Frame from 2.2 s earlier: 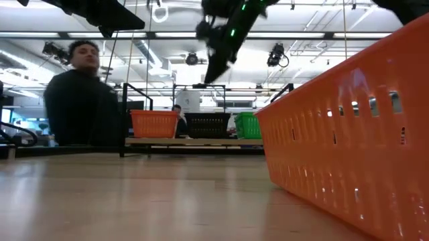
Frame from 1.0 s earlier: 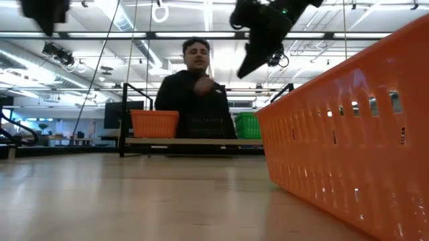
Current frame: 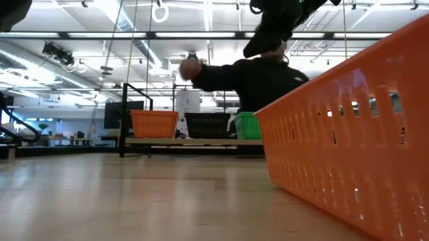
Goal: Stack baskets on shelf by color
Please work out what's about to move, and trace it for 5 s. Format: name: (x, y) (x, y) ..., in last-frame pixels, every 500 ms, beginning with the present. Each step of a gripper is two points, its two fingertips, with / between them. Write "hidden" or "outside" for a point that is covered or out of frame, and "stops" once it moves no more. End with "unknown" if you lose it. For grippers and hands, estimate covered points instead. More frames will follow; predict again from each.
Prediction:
robot's left gripper: outside outside outside (120, 62)/(116, 53) (210, 67)/(212, 61) (229, 53)/(231, 46) (222, 46)/(221, 38) (222, 45)/(220, 36) (221, 45)/(220, 34) (215, 48)/(213, 38) (199, 86)/(196, 82)
robot's right gripper: (244, 53)/(243, 57) (244, 46)/(243, 51) (244, 44)/(242, 50) (299, 45)/(291, 54) outside/(420, 56) outside outside outside (397, 148)/(395, 148) (289, 144)/(288, 144) (246, 122)/(241, 119)

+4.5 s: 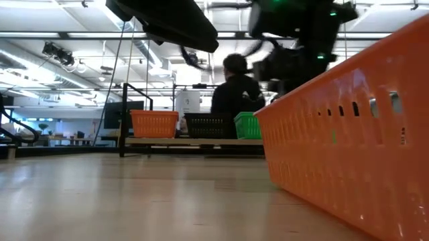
green plastic basket: hidden (260, 146) (260, 146) (260, 146) (259, 146) (261, 129) (260, 85) (257, 82) (258, 95) (261, 102) (260, 108)
robot's left gripper: (215, 48)/(213, 38) (199, 86)/(196, 82) (188, 87)/(183, 84) (177, 26)/(172, 19) outside outside outside outside (267, 27)/(267, 25) (261, 46)/(261, 45) (260, 51)/(260, 50)
robot's right gripper: (289, 144)/(288, 144) (246, 122)/(241, 119) (235, 95)/(240, 99) (240, 110)/(250, 115) (239, 154)/(247, 152) (253, 155)/(253, 155) (246, 64)/(246, 64) (251, 86)/(251, 86) (253, 97)/(253, 97) (256, 105)/(256, 105) (257, 105)/(256, 105)

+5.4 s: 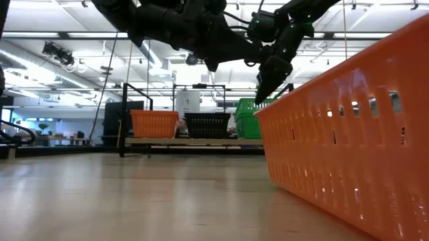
green plastic basket: (260, 113) (259, 122) (259, 122) (259, 122) (259, 122) (259, 122) (259, 122) (259, 122) (259, 122) hidden hidden
orange plastic basket: (359, 137) (359, 137) (359, 137) (359, 137) (359, 137) (336, 142) (290, 146) (270, 146) stops
robot's left gripper: (259, 54)/(259, 53) (258, 55)/(258, 54) (252, 69)/(252, 68) (229, 84)/(228, 83) (212, 74)/(208, 67) (203, 63)/(199, 55) (203, 63)/(200, 55) (230, 58)/(231, 52) (264, 70)/(271, 58) (296, 106)/(316, 94) (293, 127)/(316, 120)
robot's right gripper: (256, 104)/(255, 105) (251, 89)/(251, 91) (280, 93)/(278, 96) (302, 61)/(297, 68) (349, 99)/(328, 114) (318, 153)/(306, 150) (246, 128)/(248, 123) (271, 59)/(270, 61) (324, 47)/(322, 49) (325, 41)/(327, 41) (312, 35)/(316, 34)

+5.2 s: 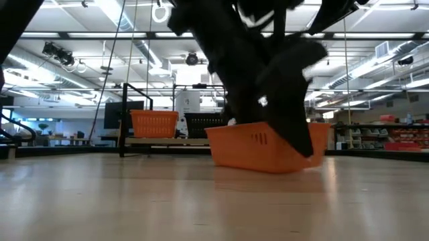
orange plastic basket: (267, 146) (253, 139) (237, 108) (215, 73) (185, 86) (156, 100) (152, 109) (153, 106) (152, 116) (149, 120) (148, 120)
robot's left gripper: (286, 157)/(309, 156) (285, 168)/(285, 169) (240, 114)/(240, 114) (216, 66)/(216, 66) (161, 96)/(161, 96) (155, 108)/(155, 108) (154, 120)/(154, 120) (162, 110)/(162, 110) (161, 105)/(161, 104) (152, 115)/(152, 115) (163, 101)/(163, 102)

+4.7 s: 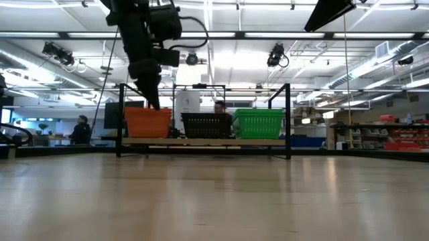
robot's left gripper: (158, 110)/(158, 110) (153, 109)/(153, 110) (151, 123)/(150, 124) (153, 123)/(153, 123) (154, 123)/(153, 124) (153, 123)/(152, 124) (162, 103)/(161, 103) (122, 73)/(122, 70) outside outside outside
robot's right gripper: (306, 31)/(310, 30) (306, 31)/(310, 30) (306, 30)/(310, 30) (305, 31)/(309, 30) (305, 31)/(309, 30) (305, 31)/(309, 30) (305, 31)/(309, 30) (305, 32)/(309, 31) (298, 38)/(301, 34) (290, 40)/(295, 37) (289, 41)/(293, 38)

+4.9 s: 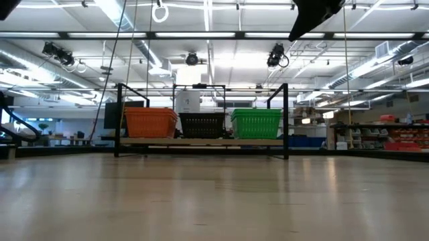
black plastic basket: hidden hidden hidden hidden (178, 74) (197, 90) (201, 100) (201, 108) (199, 108) (200, 116) (201, 118)
robot's left gripper: outside outside outside (119, 89)/(119, 89) (192, 83)/(192, 83) (210, 92)/(210, 92) (219, 97)/(219, 97) (218, 109)/(218, 109) (216, 109)/(216, 109) (218, 108)/(219, 109) (219, 105)/(220, 105)
robot's right gripper: (290, 41)/(294, 38) (288, 40)/(292, 39) (288, 36)/(291, 35) (290, 41)/(293, 39) (318, 54)/(321, 52) (340, 68)/(344, 64) (337, 71)/(341, 66) stops

